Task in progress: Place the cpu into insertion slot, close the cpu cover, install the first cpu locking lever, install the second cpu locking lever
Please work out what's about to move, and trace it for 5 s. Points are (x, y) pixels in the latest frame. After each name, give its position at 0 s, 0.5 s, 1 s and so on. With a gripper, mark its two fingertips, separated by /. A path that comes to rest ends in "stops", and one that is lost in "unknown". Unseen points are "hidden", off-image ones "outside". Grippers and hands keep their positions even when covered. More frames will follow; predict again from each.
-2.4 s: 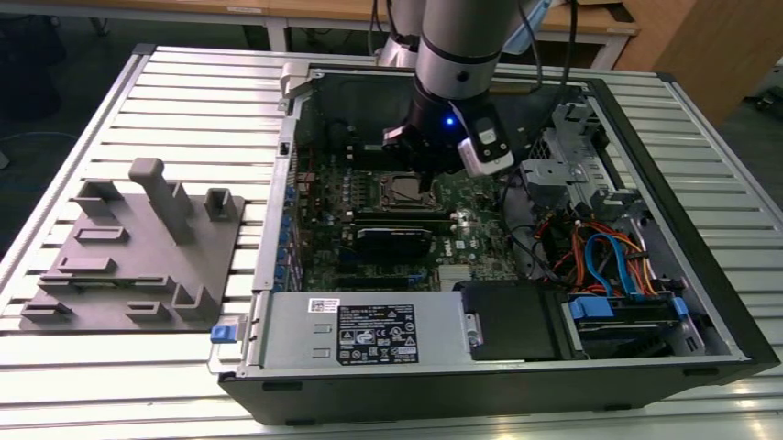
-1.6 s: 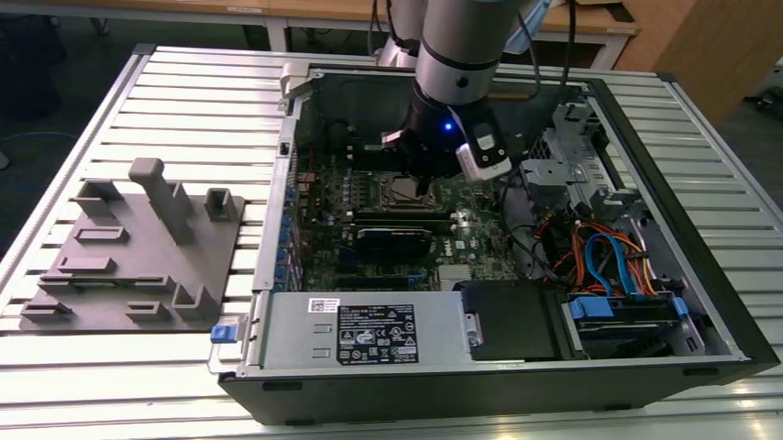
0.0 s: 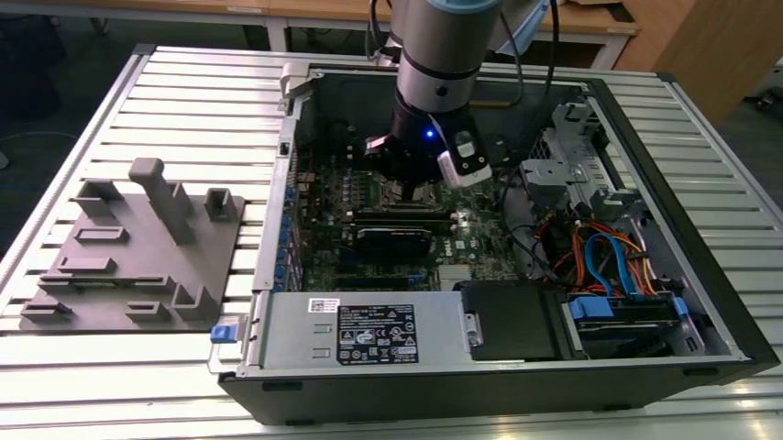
gripper: (406, 202)/(405, 202) (406, 202)/(405, 202) (403, 204)/(403, 204) (399, 206)/(399, 206) (397, 208)/(397, 208) (397, 208)/(397, 208) (395, 210)/(395, 210) stops

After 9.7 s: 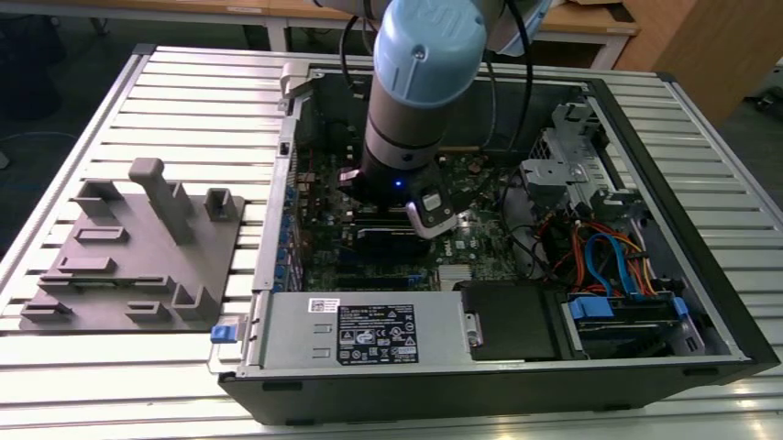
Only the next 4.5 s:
gripper: (382, 216)/(382, 216) (381, 215)/(381, 215) (381, 215)/(381, 215) (381, 215)/(380, 215) (380, 214)/(380, 214) (379, 214)/(379, 214) (378, 213)/(378, 213) (377, 211)/(377, 211) (377, 206)/(377, 206) (377, 200)/(377, 200)

